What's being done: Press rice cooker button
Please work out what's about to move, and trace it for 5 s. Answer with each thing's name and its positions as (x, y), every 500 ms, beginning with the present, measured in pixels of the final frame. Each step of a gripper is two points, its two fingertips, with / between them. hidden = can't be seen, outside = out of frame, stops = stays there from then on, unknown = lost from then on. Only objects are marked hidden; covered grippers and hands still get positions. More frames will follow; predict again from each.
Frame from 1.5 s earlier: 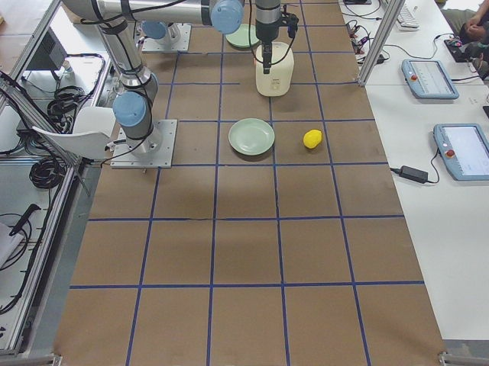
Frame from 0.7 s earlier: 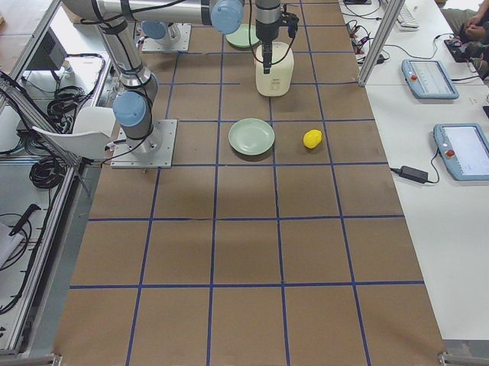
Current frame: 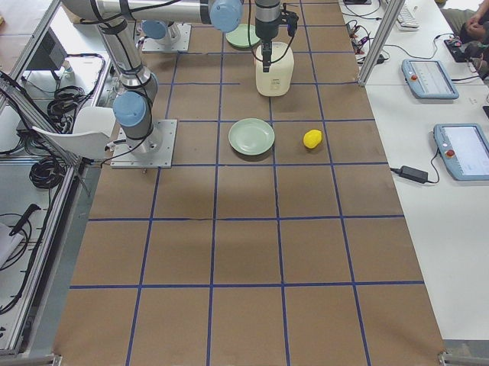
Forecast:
robot's right gripper: (266, 56)/(267, 72) (263, 56)/(263, 72) (265, 55)/(266, 71) (266, 54)/(266, 70) (271, 58)/(272, 64) (278, 58)/(278, 58) (278, 58)/(278, 58) (277, 59)/(277, 59) (277, 58)/(277, 59) stops

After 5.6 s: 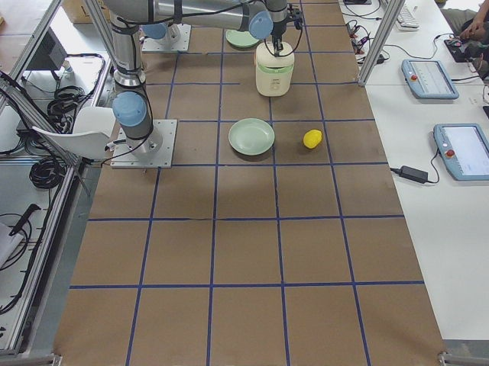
cream rice cooker lid: (274, 53) (275, 40) (275, 34) (274, 29) stops
robot's right gripper: (277, 55)/(277, 56) (279, 42)/(282, 53) (288, 44)/(290, 60) (291, 53)/(292, 68) (281, 54)/(281, 69) (283, 54)/(283, 70) (284, 54)/(284, 69) (283, 54)/(283, 69) (280, 55)/(280, 71) stops

